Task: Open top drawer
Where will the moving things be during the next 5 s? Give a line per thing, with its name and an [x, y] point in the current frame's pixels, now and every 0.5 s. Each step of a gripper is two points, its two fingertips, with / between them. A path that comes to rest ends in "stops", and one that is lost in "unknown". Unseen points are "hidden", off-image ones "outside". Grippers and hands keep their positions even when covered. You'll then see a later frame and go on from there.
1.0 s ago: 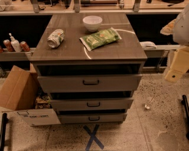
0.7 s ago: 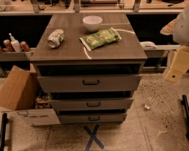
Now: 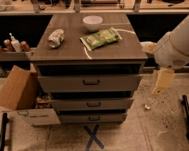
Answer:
grey top drawer: [90, 78] [90, 78] [90, 78] [90, 78] [90, 78] [90, 78] [90, 78] [90, 79] [89, 82] [89, 89] [89, 89]
robot gripper: [142, 50]/[154, 96] [133, 62]/[146, 102] [133, 63]/[145, 103] [135, 69]/[144, 105] [132, 72]/[140, 104] [128, 71]/[135, 102] [123, 68]/[130, 97] [121, 73]/[125, 95] [120, 79]/[121, 91] [120, 92]/[122, 100] [120, 92]/[122, 99]

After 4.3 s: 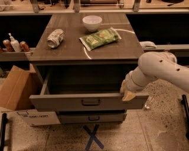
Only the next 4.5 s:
grey top drawer: [89, 89] [89, 89] [89, 89] [89, 89] [89, 89] [89, 90] [89, 90] [89, 94] [89, 98] [89, 97]
robot gripper: [120, 92]/[122, 100] [120, 92]/[122, 100] [120, 92]/[122, 99] [118, 89]/[121, 101] [117, 76]/[129, 111] [116, 83]/[127, 113] [118, 92]/[123, 109] [119, 100]/[123, 112] [121, 108]/[125, 118] [122, 106]/[125, 115]

